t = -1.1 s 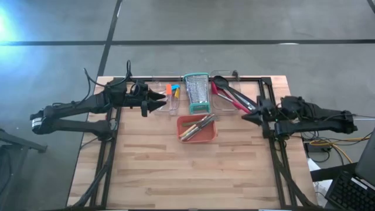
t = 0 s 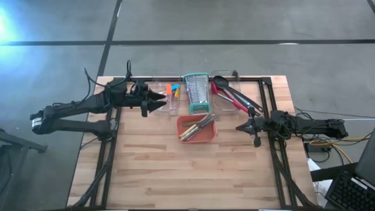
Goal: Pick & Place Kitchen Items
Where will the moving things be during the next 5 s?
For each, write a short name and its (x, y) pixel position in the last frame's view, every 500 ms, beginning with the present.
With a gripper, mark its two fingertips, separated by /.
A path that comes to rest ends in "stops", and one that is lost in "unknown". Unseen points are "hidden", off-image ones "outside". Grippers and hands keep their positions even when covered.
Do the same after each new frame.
robot's left gripper: (165, 97)/(166, 103) (164, 99)/(166, 105) (161, 112)/(164, 117) (153, 121)/(155, 126) (151, 118)/(151, 124) (149, 118)/(148, 124) (150, 126)/(148, 131) stops

